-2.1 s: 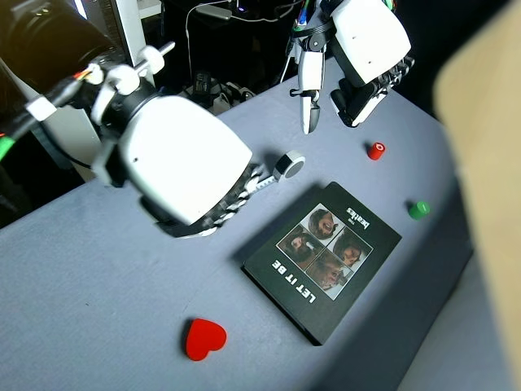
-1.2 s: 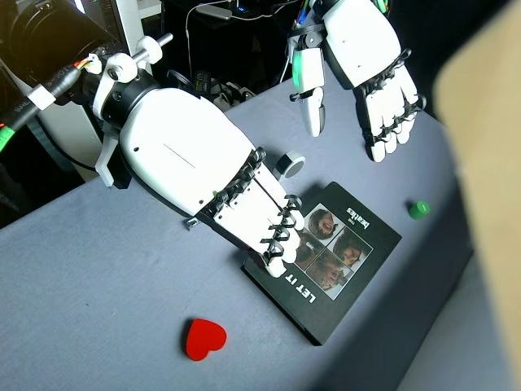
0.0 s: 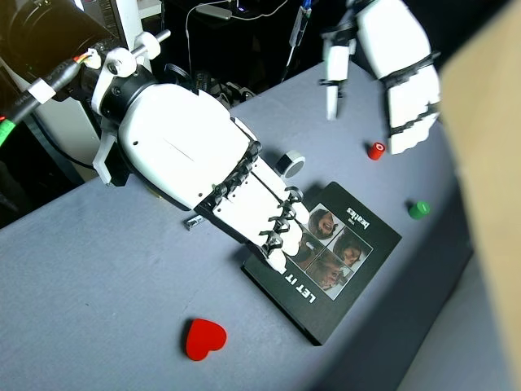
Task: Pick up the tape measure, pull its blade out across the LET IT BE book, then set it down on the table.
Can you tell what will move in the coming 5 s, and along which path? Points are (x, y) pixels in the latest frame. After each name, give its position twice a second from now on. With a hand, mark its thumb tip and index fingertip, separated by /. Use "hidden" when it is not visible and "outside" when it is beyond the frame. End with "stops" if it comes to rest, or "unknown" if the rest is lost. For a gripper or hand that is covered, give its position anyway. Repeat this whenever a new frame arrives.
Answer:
grey tape measure: (290, 165) (290, 165) (290, 165) (290, 165) (290, 165) (290, 165) (288, 166) (287, 165) (287, 164) (298, 159) (310, 152)
left robot hand: (256, 158)/(307, 220) (256, 156)/(307, 218) (255, 156)/(306, 217) (253, 156)/(304, 215) (252, 155)/(302, 214) (252, 155)/(303, 213) (252, 155)/(303, 213) (252, 155)/(303, 212) (252, 155)/(303, 212) (256, 151)/(308, 207) (260, 147)/(313, 201)
right robot hand: (332, 119)/(395, 152) (352, 122)/(424, 147) (306, 126)/(347, 159) (294, 127)/(330, 161) (282, 128)/(314, 164) (278, 134)/(308, 169) (272, 141)/(300, 175) (273, 146)/(296, 178) (275, 151)/(292, 179) (286, 150)/(300, 175) (300, 147)/(311, 170)

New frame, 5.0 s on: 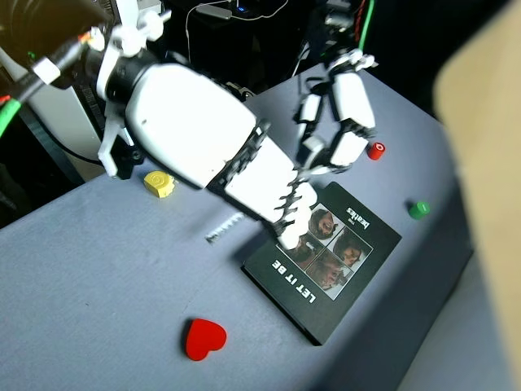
grey tape measure: (310, 152) (343, 145) (376, 137) (383, 139) (374, 147) (367, 153) stops
left robot hand: (260, 147)/(313, 201) (303, 153)/(351, 207) (345, 160)/(389, 213) (350, 178)/(389, 227) (328, 204)/(362, 245) (313, 224)/(342, 260) (309, 232)/(340, 267) (303, 235)/(334, 269) (300, 237)/(331, 270) (299, 239)/(328, 270) (285, 243)/(289, 252)
right robot hand: (300, 147)/(311, 170) (327, 142)/(344, 168) (355, 137)/(377, 166) (362, 140)/(385, 167) (355, 147)/(377, 171) (350, 152)/(372, 174) (349, 152)/(371, 174) stops

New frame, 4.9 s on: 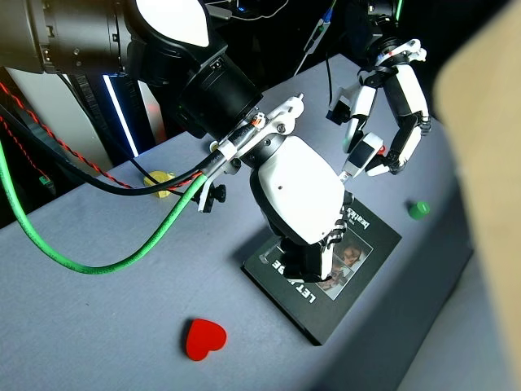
left robot hand: (285, 242)/(289, 252) (284, 245)/(289, 255) (276, 261)/(281, 271) (271, 274)/(275, 284) (264, 288)/(269, 297) (256, 304)/(261, 314) (248, 322)/(253, 332) (242, 337)/(247, 347) (240, 342)/(244, 352) (237, 347)/(242, 357) (247, 333)/(279, 355)

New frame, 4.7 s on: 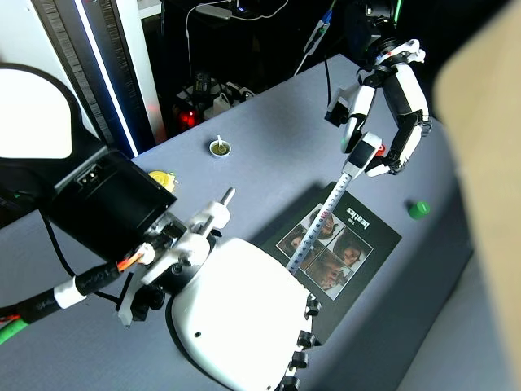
grey tape measure: (362, 153) (364, 156) (371, 163) (380, 172) (384, 173) (390, 173) (384, 176) (384, 176) (380, 174) (367, 164) (349, 143)
left robot hand: (236, 349)/(241, 358) (254, 322)/(304, 353) (275, 265)/(353, 314) (295, 192)/(367, 256) (302, 171)/(363, 256) (308, 169)/(365, 271) (308, 172)/(366, 270) (307, 170)/(367, 266) (306, 169)/(367, 263) (304, 169)/(366, 259) (300, 169)/(364, 251)
right robot hand: (344, 152)/(367, 174) (348, 154)/(370, 176) (355, 160)/(376, 182) (364, 168)/(385, 190) (369, 169)/(388, 190) (375, 169)/(394, 189) (370, 173)/(388, 192) (370, 173)/(388, 192) (366, 171)/(384, 191) (354, 160)/(370, 181) (337, 139)/(352, 160)

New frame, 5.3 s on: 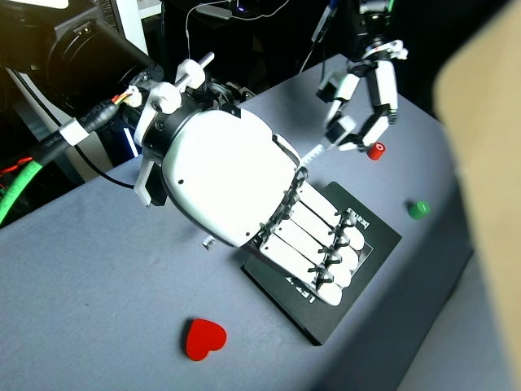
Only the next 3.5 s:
grey tape measure: (339, 131) (326, 144) (319, 154) (319, 157) (318, 161) stops
left robot hand: (297, 169)/(362, 247) (298, 169)/(363, 245) (298, 169)/(364, 244) (298, 169)/(363, 243) (297, 169)/(362, 242) (281, 170)/(324, 228) (267, 168)/(288, 182) (265, 162)/(282, 167)
right robot hand: (326, 126)/(340, 148) (314, 139)/(328, 160) (311, 145)/(328, 169) (321, 140)/(346, 171) (331, 135)/(365, 173) (360, 142)/(399, 182) (391, 168)/(422, 184) (387, 169)/(413, 167)

